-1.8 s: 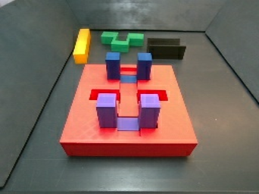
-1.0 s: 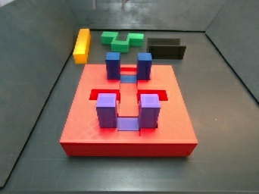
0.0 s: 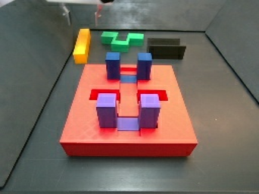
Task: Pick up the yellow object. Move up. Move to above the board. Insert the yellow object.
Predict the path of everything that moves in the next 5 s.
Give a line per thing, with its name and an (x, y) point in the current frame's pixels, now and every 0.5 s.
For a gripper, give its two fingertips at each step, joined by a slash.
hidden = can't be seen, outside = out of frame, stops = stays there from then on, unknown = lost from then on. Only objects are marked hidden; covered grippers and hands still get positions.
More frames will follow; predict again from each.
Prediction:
yellow rectangular bar: (82, 45) (82, 45) (82, 45) (82, 45) (82, 45) (82, 45) (84, 45) (84, 45) (83, 39) (81, 29) (80, 19)
gripper: (94, 25)/(69, 24) (90, 29)/(66, 29) (96, 34)/(72, 33) (96, 39)/(73, 39) (96, 44)/(73, 44) (96, 45)/(73, 45) (90, 46)/(80, 46) (90, 46)/(79, 46) (88, 47)/(77, 47) (89, 45)/(78, 45) (85, 16)/(73, 16)

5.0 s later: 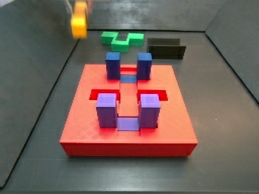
yellow rectangular bar: (80, 19) hidden hidden hidden hidden hidden (132, 11) (135, 36) (132, 58) (128, 62) (125, 68)
gripper: (85, 16)/(73, 16) outside outside outside outside outside (145, 5)/(120, 3) (148, 43)/(126, 42) (139, 58)/(119, 57) (136, 61)/(116, 60) (133, 66)/(113, 65)

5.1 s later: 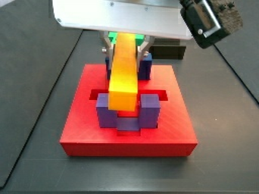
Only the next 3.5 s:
yellow rectangular bar: (124, 69) (129, 70) (129, 71) (133, 74) (131, 79) (131, 87) (132, 93) (131, 98)
gripper: (134, 68)/(113, 66) (138, 69)/(118, 67) (136, 70)/(117, 68) (140, 72)/(121, 71) (137, 77)/(118, 76) (138, 81)/(119, 80) (139, 91)/(122, 89) (137, 96)/(120, 94)

